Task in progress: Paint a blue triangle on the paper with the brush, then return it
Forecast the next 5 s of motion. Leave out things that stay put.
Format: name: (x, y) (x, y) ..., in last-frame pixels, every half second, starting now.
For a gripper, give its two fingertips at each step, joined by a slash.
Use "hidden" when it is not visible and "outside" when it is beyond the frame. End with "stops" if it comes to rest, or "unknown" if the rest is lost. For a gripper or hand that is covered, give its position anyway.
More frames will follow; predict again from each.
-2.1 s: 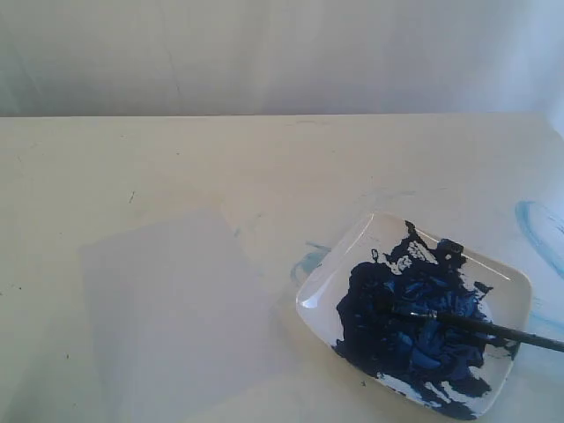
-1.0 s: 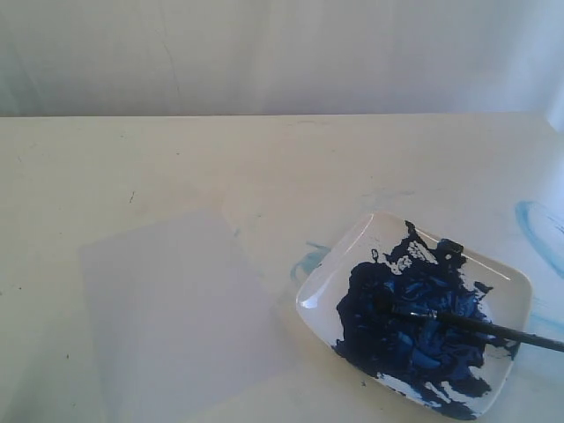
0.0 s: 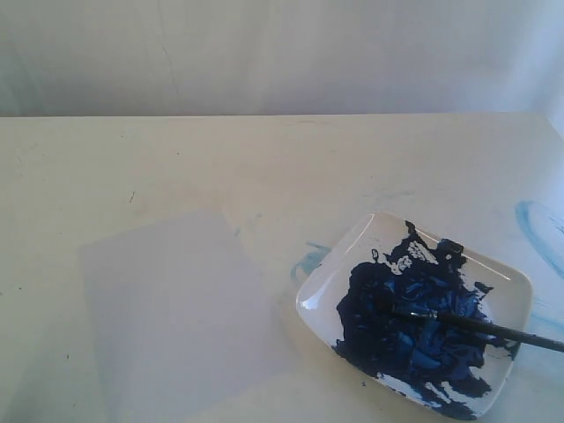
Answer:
robot's right gripper: outside (522, 271)/(522, 271) (534, 345)/(534, 345) (551, 341)/outside (559, 303)/outside (558, 325)/outside (560, 326)/(562, 369) (551, 323)/(554, 364) (547, 323)/(549, 360) (547, 324)/(549, 360) (547, 328)/(550, 363)

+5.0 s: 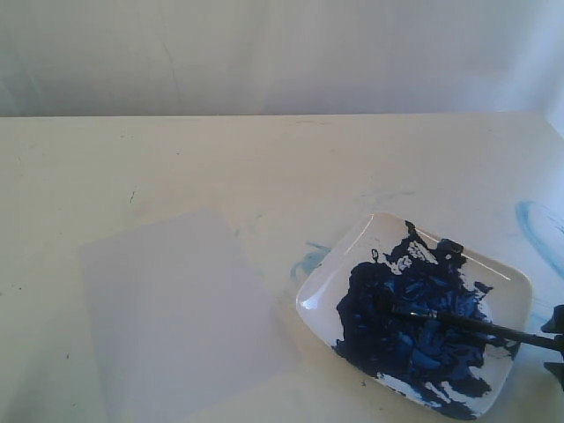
black-handled paintbrush: (485, 328) (485, 334) (485, 337) (486, 288) (499, 173) (514, 142) (508, 159) (502, 181) (511, 215) (516, 230) (514, 233)
robot's right gripper: (547, 328)/(550, 363) (544, 335)/(546, 359) (544, 339)/(545, 349) (548, 306)/(547, 316) outside (543, 32)/(552, 35) (479, 90)/(489, 88) (487, 145)/(497, 143) (504, 181)/(514, 180) (505, 185)/(515, 184) (499, 193)/(509, 192)

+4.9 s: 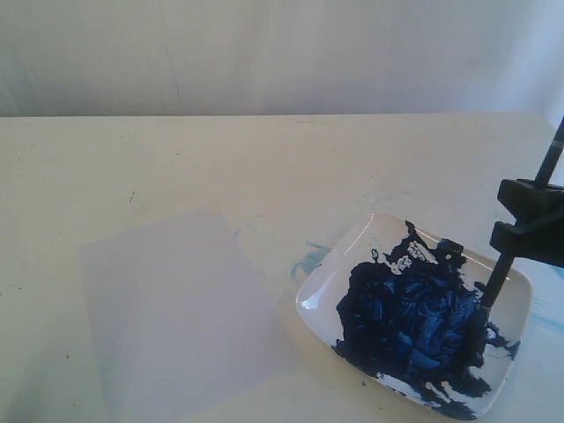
black-handled paintbrush: (516, 234) (502, 226) (518, 251) (526, 257) (516, 183) (514, 164) (514, 165) (514, 166) (514, 167) (514, 167) (505, 167)
robot's right gripper: (502, 187)/(512, 187) (492, 177)/(502, 177) (514, 194)/(524, 193) (528, 195)/(538, 196) (549, 87)/(559, 88) (550, 84)/(560, 85) (550, 85)/(560, 86) stops

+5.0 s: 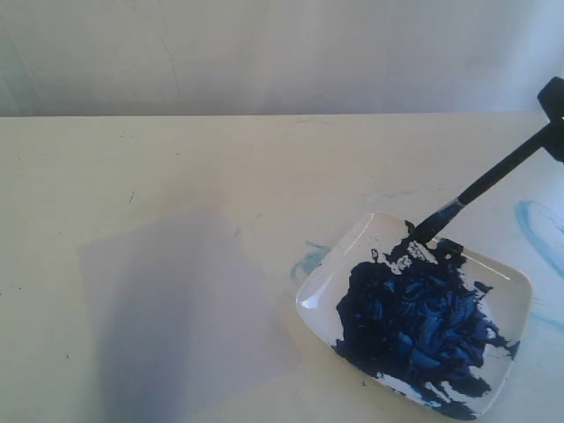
black-handled paintbrush: (505, 167) (504, 168) (503, 163) (488, 141) (352, 113) (202, 133) (153, 167) (153, 167) (153, 172) (154, 175) (142, 186)
robot's left gripper: outside (98, 246)/(100, 246) (104, 266)/(106, 266) (105, 276)/(107, 276) (102, 277)/(104, 277) (104, 280)/(107, 280) (103, 281)/(105, 281) (96, 278)/(98, 279) (118, 251)/(120, 251) (121, 269)/(123, 269) (120, 273)/(122, 274)
robot's right gripper: (550, 86)/(558, 89) (517, 103)/(526, 103) (512, 103)/(521, 102) (498, 89)/(507, 87) (308, 67)/(316, 64) (146, 125)/(154, 120) (123, 148)/(132, 144) (122, 147)/(130, 143) (124, 154)/(132, 150) (126, 154)/(135, 150) (112, 165)/(120, 161)

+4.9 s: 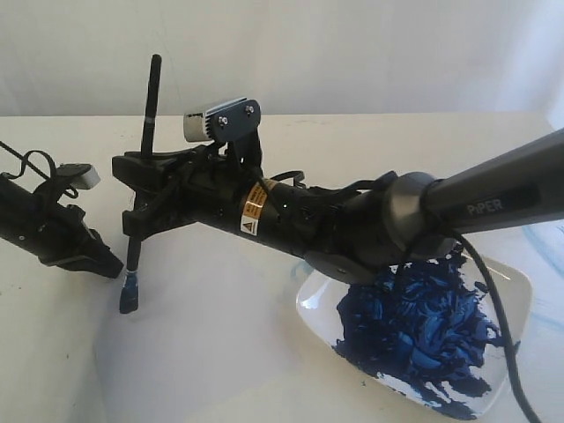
black-handled paintbrush: (143, 185) (142, 188) (153, 188) (159, 185) (172, 179) (196, 167) (209, 146) (156, 163) (118, 181) (123, 183) (128, 184)
robot's right gripper: (115, 164)/(123, 160) (114, 171)/(122, 167) (124, 173)/(132, 169) (129, 170)/(137, 166) (156, 159)/(164, 156) (184, 149)/(192, 146) (186, 134)/(193, 130) (111, 147)/(120, 142) (87, 176)/(96, 170) (90, 173)/(99, 167) (98, 173)/(107, 168)

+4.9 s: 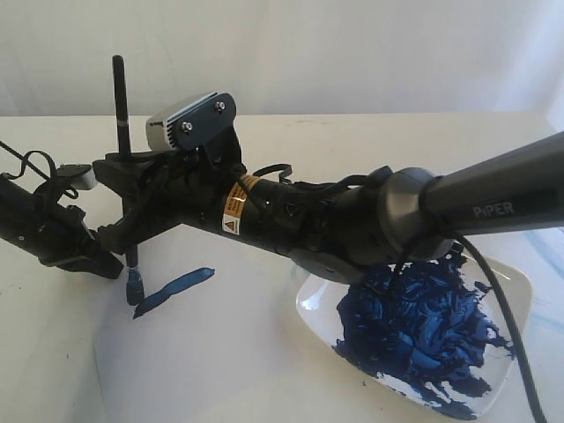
black-handled paintbrush: (127, 182) (131, 192) (135, 194) (143, 193) (154, 195) (174, 200) (191, 203) (192, 180) (192, 148) (199, 150) (200, 152)
robot's right gripper: (95, 168)/(104, 162) (100, 179)/(108, 173) (105, 183)/(114, 178) (115, 181)/(123, 177) (123, 186)/(132, 181) (151, 184)/(159, 180) (170, 192)/(178, 187) (153, 171)/(161, 166) (169, 136)/(178, 132) (177, 132)/(186, 129) (178, 137)/(187, 133)

